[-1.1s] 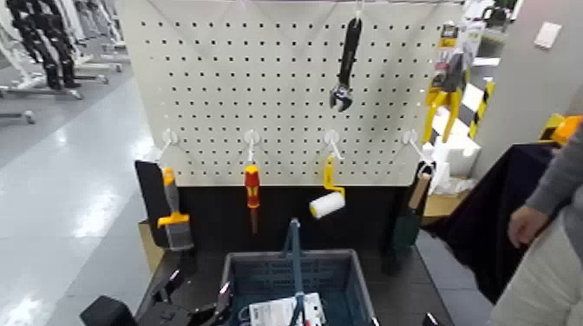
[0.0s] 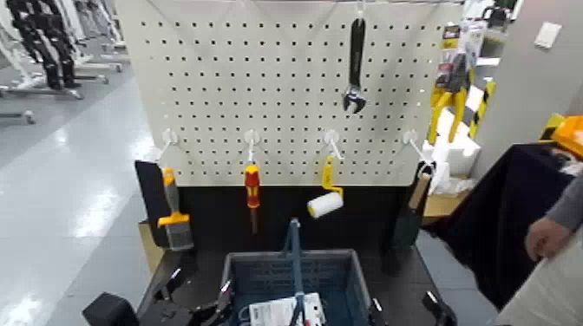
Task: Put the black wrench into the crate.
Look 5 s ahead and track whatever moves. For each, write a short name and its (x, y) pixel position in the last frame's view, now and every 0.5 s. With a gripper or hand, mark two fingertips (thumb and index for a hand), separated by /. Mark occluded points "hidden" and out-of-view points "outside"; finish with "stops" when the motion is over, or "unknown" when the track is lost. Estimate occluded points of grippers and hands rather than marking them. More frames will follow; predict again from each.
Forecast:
black adjustable wrench: (355, 66) (347, 66) (352, 66) (354, 66) (351, 66) (351, 66) (352, 66) (351, 66) (348, 64) (349, 58) (354, 48)
human hand: (540, 257)/(532, 260) (537, 256)/(530, 260) (534, 254)/(527, 256) (531, 258)/(525, 260) (525, 262)/(516, 263) outside outside (541, 284)/(533, 285) (535, 263)/(527, 265) outside outside
robot's left gripper: (183, 276)/(231, 287) (184, 274)/(232, 286) (186, 271)/(234, 283) (188, 269)/(236, 281) (191, 266)/(238, 279) (193, 266)/(241, 279) (196, 263)/(243, 276) stops
robot's right gripper: (373, 309)/(427, 300) (375, 280)/(426, 268) (376, 241)/(424, 227) (369, 207)/(416, 192) (363, 170)/(407, 152) (359, 132)/(402, 113) (344, 105)/(385, 87) (338, 84)/(373, 68) (344, 70)/(351, 67) (348, 65)/(350, 65) (352, 61)/(353, 60)

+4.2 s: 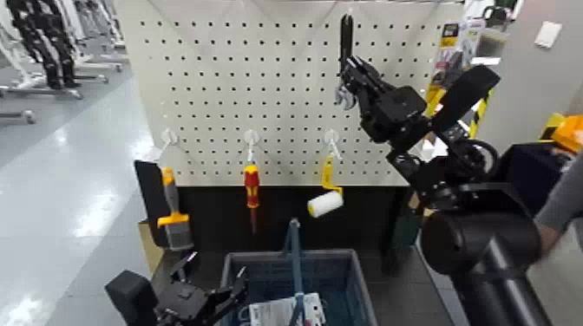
black adjustable wrench: (345, 64) (351, 54) (356, 44) (361, 38) (360, 75) (354, 146) (348, 198) (342, 250) (332, 270) (322, 290) (314, 307)
human hand: (534, 257)/(526, 260) outside outside outside outside (533, 255)/(525, 256) (545, 251)/(538, 252) (558, 247)/(551, 248) (544, 267)/(538, 269) (531, 286)/(525, 291) (521, 294)/(516, 301)
robot's right gripper: (347, 67)/(349, 66) (349, 65)/(351, 64) (355, 56)/(357, 55) (364, 34)/(367, 33) (359, 71)/(361, 70) (356, 153)/(358, 153) (352, 208)/(354, 208) (342, 249)/(344, 248) (339, 268)/(340, 267) (337, 277)/(343, 276) (330, 280)/(358, 271)

